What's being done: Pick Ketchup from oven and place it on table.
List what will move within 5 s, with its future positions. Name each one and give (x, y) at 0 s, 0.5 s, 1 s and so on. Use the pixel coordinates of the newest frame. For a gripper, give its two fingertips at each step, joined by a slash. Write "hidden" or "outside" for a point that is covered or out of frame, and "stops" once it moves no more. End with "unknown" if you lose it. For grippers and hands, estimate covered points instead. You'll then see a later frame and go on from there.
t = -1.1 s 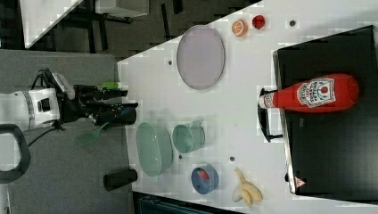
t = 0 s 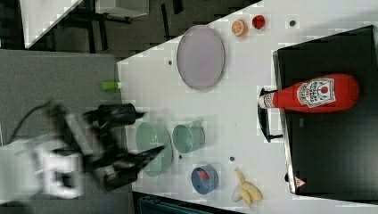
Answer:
red plush ketchup bottle: (315, 94) (315, 94) (314, 95) (310, 97) (307, 99) (285, 99) (242, 98) (129, 88) (160, 105) (197, 122) (216, 131)
black robot gripper: (145, 114)/(165, 147) (227, 101)/(240, 141) (281, 91)/(290, 135) (294, 87)/(302, 127) (306, 83)/(314, 119) (285, 82)/(293, 118) (242, 78)/(252, 111) (130, 64)/(149, 88) (161, 85)/(178, 105) (198, 107)/(212, 123) (193, 109)/(207, 125)

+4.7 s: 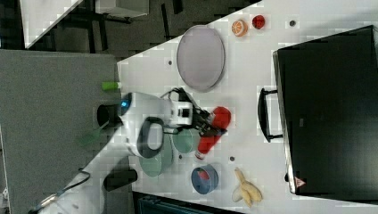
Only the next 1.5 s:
red plush ketchup bottle: (213, 130) (219, 132) (225, 133) (231, 135)
black robot gripper: (214, 116)/(227, 131) (176, 103)/(191, 120) (139, 89)/(155, 110) (101, 76)/(120, 100)

